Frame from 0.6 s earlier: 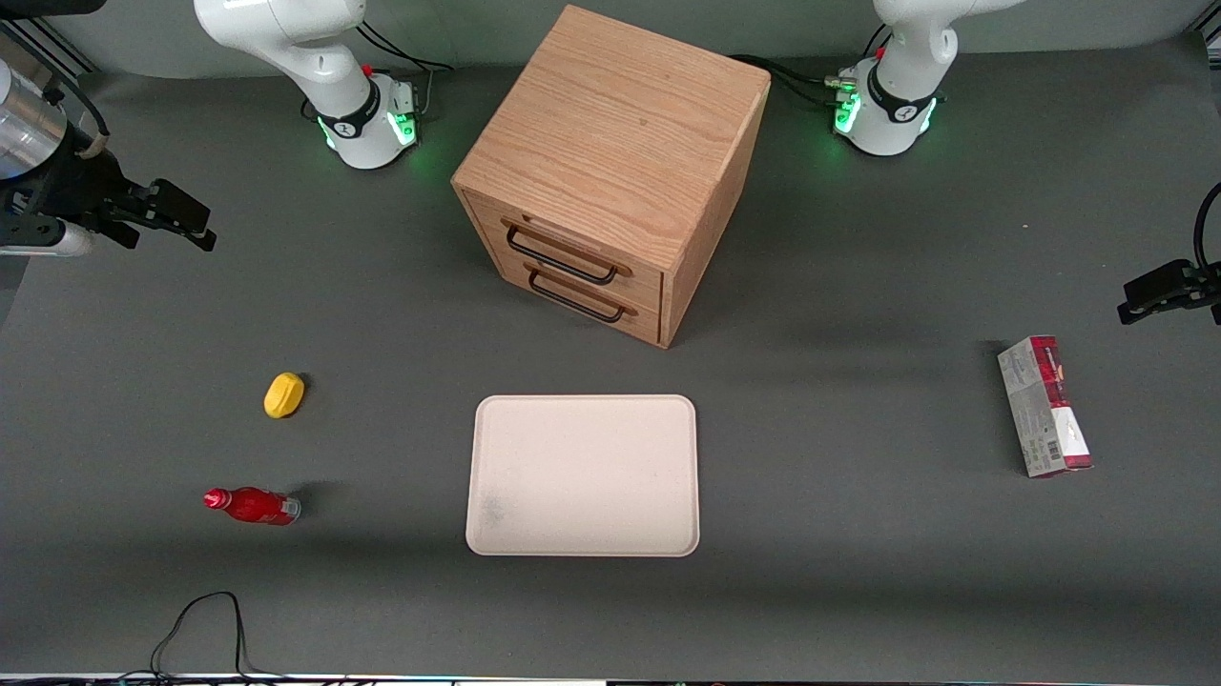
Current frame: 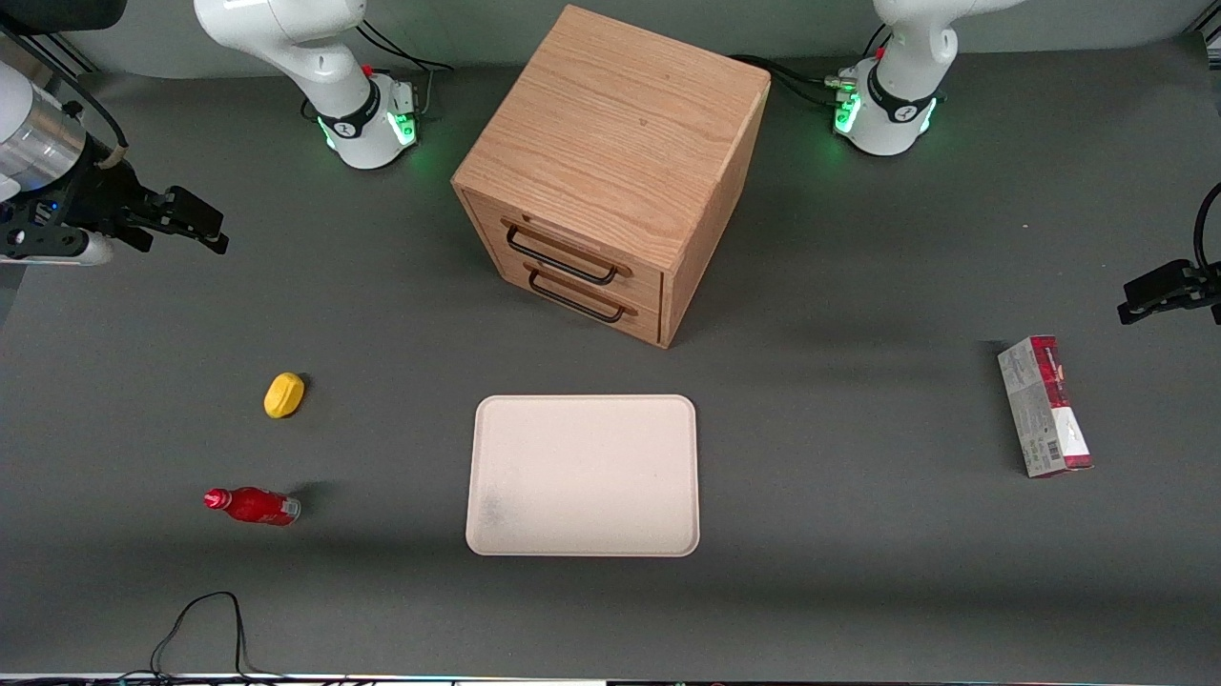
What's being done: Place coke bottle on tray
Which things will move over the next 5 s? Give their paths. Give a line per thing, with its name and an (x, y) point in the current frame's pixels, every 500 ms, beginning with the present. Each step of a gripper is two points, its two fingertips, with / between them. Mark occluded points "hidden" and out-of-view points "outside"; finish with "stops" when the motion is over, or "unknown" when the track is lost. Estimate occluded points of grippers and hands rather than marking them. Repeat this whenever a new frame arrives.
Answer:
red coke bottle: (254, 505) (254, 505) (254, 505) (254, 505) (254, 505) (252, 504) (239, 500) (281, 454) (389, 450) (447, 471) (479, 492)
gripper: (152, 247)/(221, 248) (104, 345)/(171, 352) (165, 461)/(225, 461) (199, 502)/(256, 500) (200, 504)/(251, 498) (222, 503)/(242, 501) (205, 499)/(227, 497) (227, 433)/(252, 433) (358, 427)/(383, 428) (453, 471)/(475, 472) (462, 484)/(482, 485)

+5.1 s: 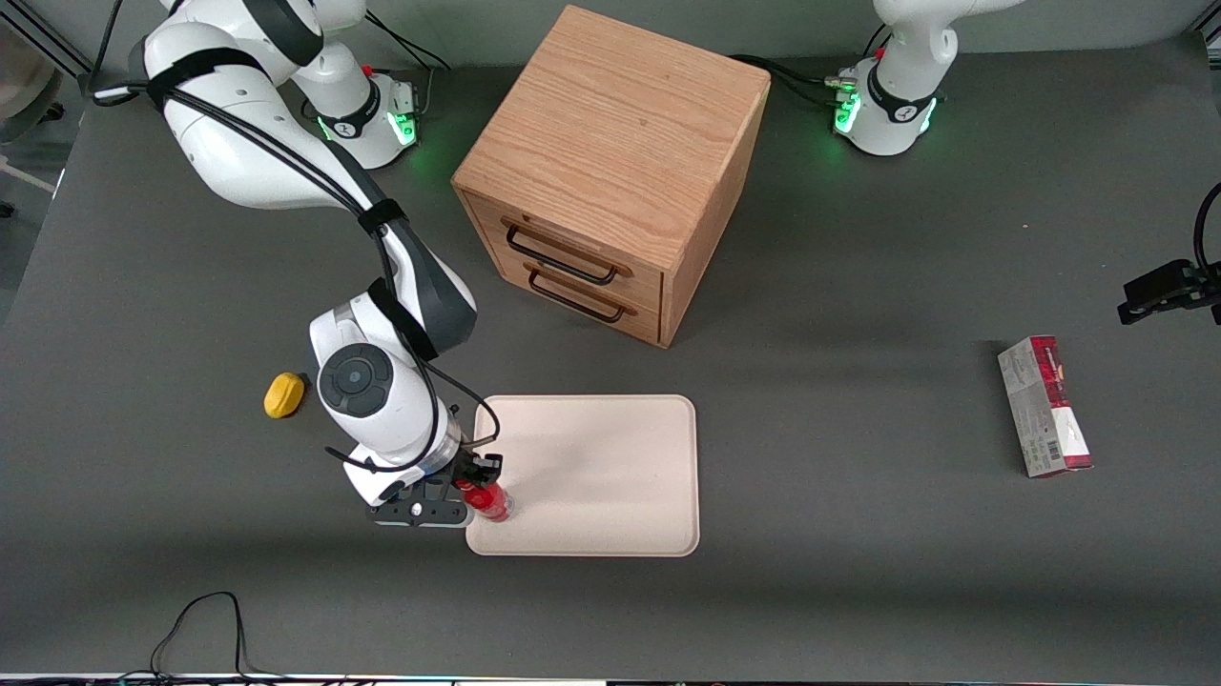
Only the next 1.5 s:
gripper: (463, 484)/(484, 484) (445, 492)/(500, 493) (348, 456)/(415, 456) (138, 347)/(211, 342)

